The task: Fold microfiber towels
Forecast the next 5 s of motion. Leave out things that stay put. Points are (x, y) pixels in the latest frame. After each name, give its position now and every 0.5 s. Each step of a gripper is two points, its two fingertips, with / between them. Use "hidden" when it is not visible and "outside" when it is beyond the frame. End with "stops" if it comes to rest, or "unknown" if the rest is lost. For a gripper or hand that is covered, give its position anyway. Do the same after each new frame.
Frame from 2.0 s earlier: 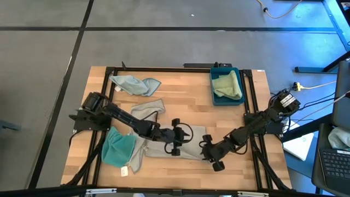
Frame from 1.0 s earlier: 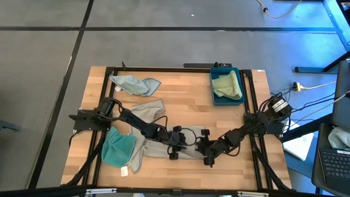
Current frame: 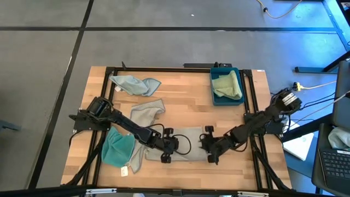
grey waffle-weave towel: (177, 144) (177, 144) (176, 143) (175, 142) (175, 141) (175, 140) (175, 140) (176, 139) (180, 137) (182, 138) (183, 138)
robot's left gripper: (177, 145)/(177, 149) (178, 144)/(178, 148) (175, 144)/(175, 148) (169, 145)/(169, 149) (162, 141)/(162, 145) (154, 139)/(154, 142) (144, 156)/(144, 159) (151, 148)/(151, 152) (156, 129)/(157, 132) (165, 117)/(166, 121) (171, 120)/(171, 123)
robot's right gripper: (199, 147)/(199, 142) (185, 140)/(185, 135) (183, 135)/(183, 131) (185, 133)/(185, 129) (185, 133)/(185, 129) (185, 133)/(185, 129) (185, 132)/(185, 127) (185, 131)/(185, 127) (190, 128)/(191, 124) (197, 138)/(197, 134) (193, 135)/(193, 130)

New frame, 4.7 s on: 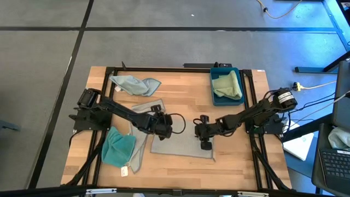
robot's left gripper: (166, 116)/(167, 119) (173, 124)/(172, 127) (167, 121)/(167, 125) (158, 118)/(158, 121) (158, 119)/(157, 123) (156, 114)/(156, 118) (158, 114)/(157, 118) (159, 114)/(159, 119) (154, 117)/(153, 122) (156, 118)/(155, 122) (156, 122)/(156, 125)
robot's right gripper: (195, 137)/(195, 132) (193, 134)/(193, 130) (201, 141)/(201, 136) stops

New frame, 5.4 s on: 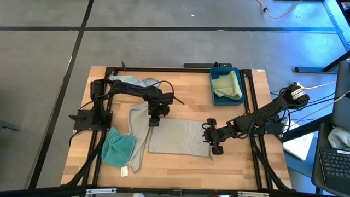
grey waffle-weave towel: (180, 137) (180, 137) (181, 137) (184, 138) (187, 138) (188, 138) (188, 138) (187, 138) (187, 138) (190, 138) (193, 137)
robot's left gripper: (156, 121)/(156, 124) (156, 121)/(156, 122) (159, 121)/(159, 121) (167, 120)/(167, 120) (177, 122)/(177, 122) (179, 125)/(179, 125) (179, 126)/(179, 126) (179, 126)/(179, 126) (180, 126)/(180, 126) (180, 126)/(180, 126) (184, 123)/(184, 123)
robot's right gripper: (203, 142)/(203, 137) (203, 142)/(203, 137) (202, 142)/(202, 137) (189, 145)/(188, 140) (178, 151)/(174, 145) (181, 149)/(176, 143) (180, 148)/(175, 143) (176, 146)/(171, 142) (171, 145)/(168, 142) (169, 143)/(169, 143) (174, 138)/(174, 138)

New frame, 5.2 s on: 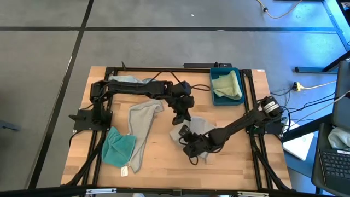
grey waffle-weave towel: (194, 137) (199, 137) (201, 138) (202, 138) stops
robot's left gripper: (190, 121)/(190, 121) (199, 123)/(199, 123) (204, 128)/(204, 128) (207, 129)/(207, 129) (208, 131)/(208, 131) (208, 129)/(208, 131) (196, 127)/(195, 130) (190, 139)/(189, 141) (183, 139)/(183, 141) stops
robot's right gripper: (182, 137)/(182, 137) (195, 140)/(194, 140) (200, 146)/(200, 146) (204, 149)/(204, 148) (208, 148)/(208, 147) (206, 153)/(205, 149) (213, 148)/(212, 143) (208, 141)/(209, 135) (204, 141)/(205, 136) (208, 136)/(208, 135) (218, 133)/(218, 132)

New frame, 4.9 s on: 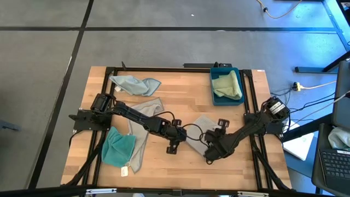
grey waffle-weave towel: (203, 137) (203, 137) (203, 137) (203, 137) (203, 137) (205, 137) (207, 138) (210, 139) (213, 140) (198, 154) (195, 157)
robot's left gripper: (182, 139)/(182, 141) (181, 137)/(181, 139) (192, 133)/(192, 135) (182, 127)/(183, 130) (183, 129)/(187, 133) (188, 135)/(192, 140) (193, 135)/(197, 141) (195, 136)/(196, 143) (197, 138)/(198, 143) (184, 154)/(184, 154) (180, 154)/(180, 154)
robot's right gripper: (216, 131)/(216, 131) (220, 131)/(223, 126) (220, 134)/(224, 128) (218, 138)/(220, 132) (218, 137)/(221, 130) (219, 139)/(221, 132) (218, 135)/(221, 129) (218, 130)/(221, 124) (217, 128)/(220, 122) (216, 133)/(218, 126) (208, 143)/(209, 135)

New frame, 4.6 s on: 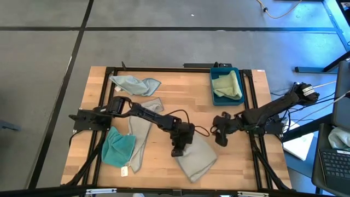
grey waffle-weave towel: (195, 157) (195, 158) (196, 155) (196, 152) (195, 150) (194, 149) (195, 142) (197, 135) (199, 120) (200, 95) (201, 70)
robot's left gripper: (180, 156)/(180, 156) (181, 152)/(181, 152) (185, 148)/(185, 148) (190, 144)/(190, 144) (188, 146)/(188, 146) (191, 144)/(191, 144) (186, 136)/(186, 136) (188, 115)/(187, 118) (178, 101)/(178, 108) (175, 117)/(176, 124) (172, 119)/(173, 126)
robot's right gripper: (213, 135)/(214, 128) (206, 141)/(207, 133) (197, 137)/(195, 129) (193, 146)/(189, 138) (193, 142)/(188, 135) (195, 148)/(189, 141) (198, 143)/(198, 142) (204, 130)/(204, 130) (205, 126)/(205, 126) (200, 100)/(200, 100) (204, 63)/(205, 62)

